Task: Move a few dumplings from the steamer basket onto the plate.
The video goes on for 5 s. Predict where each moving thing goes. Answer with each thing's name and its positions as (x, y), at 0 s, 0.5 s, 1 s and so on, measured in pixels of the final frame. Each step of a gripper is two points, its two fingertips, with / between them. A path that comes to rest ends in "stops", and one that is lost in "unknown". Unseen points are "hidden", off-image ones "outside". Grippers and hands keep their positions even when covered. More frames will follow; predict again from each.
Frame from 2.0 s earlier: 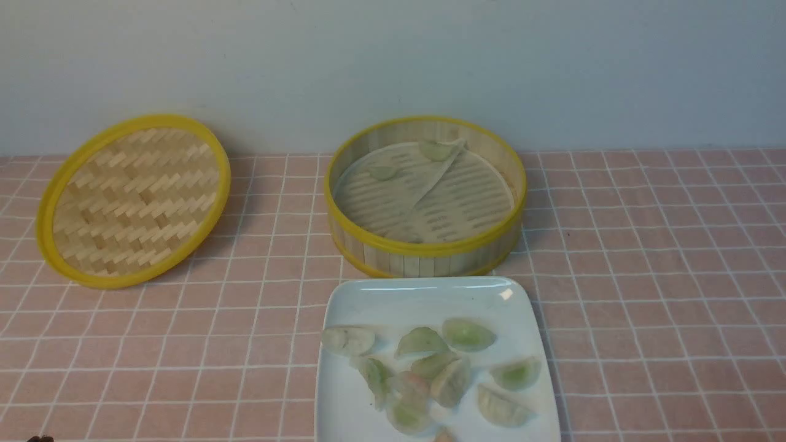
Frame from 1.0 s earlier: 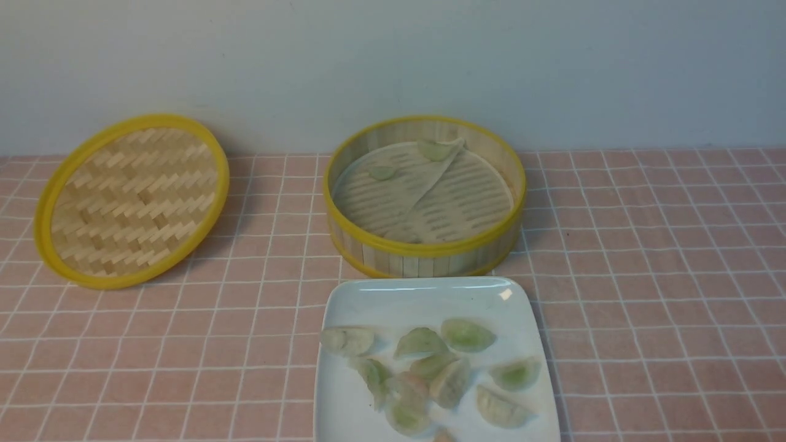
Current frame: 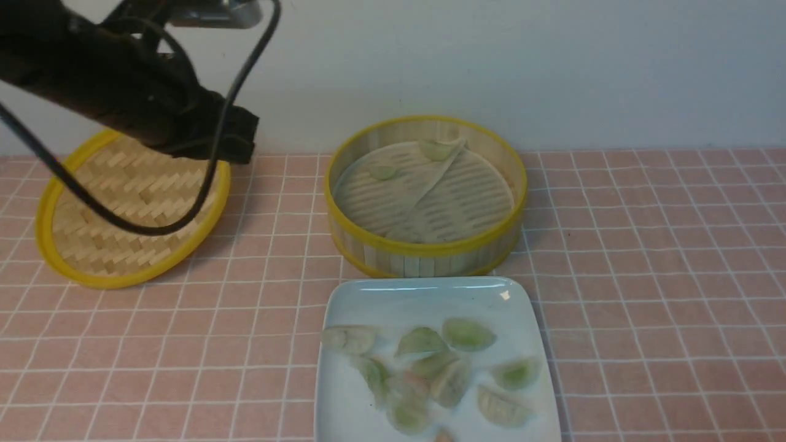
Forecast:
small green dumpling: (384, 171) (384, 171) (384, 171) (378, 162) (361, 141) (344, 119) (347, 160) (362, 242) (378, 325) (381, 341) (381, 341)
robot's left gripper: (249, 151)/(249, 151) (332, 122)/(332, 122) (373, 123)/(386, 130) (380, 152)/(400, 167) (386, 170)/(393, 178) (355, 109)/(365, 116) (347, 251)/(358, 259) (380, 307)/(409, 329) (362, 219)/(363, 219) (317, 138)/(317, 138) (310, 172)/(310, 172)
robot's right gripper: outside outside outside (780, 315)/(780, 315) (777, 319)/(777, 319) (772, 318)/(772, 318) (762, 305)/(762, 305) (700, 198)/(700, 198) (532, 96)/(532, 95) (458, 133)/(468, 126) (425, 150)/(442, 135)

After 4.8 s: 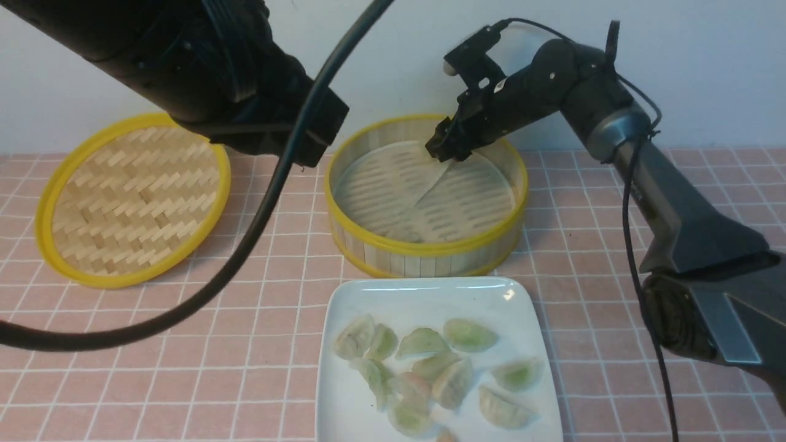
green dumpling: (435, 150) hidden hidden (446, 102) hidden hidden (481, 377) stops
robot's left gripper: (314, 150)/(314, 150) (304, 171)/(304, 171) (306, 172)/(306, 172) (306, 172)/(306, 172) (297, 166)/(297, 166) (304, 167)/(304, 167) (307, 171)/(307, 171) (318, 173)/(318, 173) (335, 165)/(335, 165) (118, 214)/(118, 214) outside
robot's right gripper: (431, 149)/(447, 135) (429, 158)/(446, 142) (433, 156)/(444, 147) (439, 116)/(452, 108) (491, 50)/(510, 45) (486, 349)/(504, 339) (488, 310)/(527, 293) outside outside outside outside

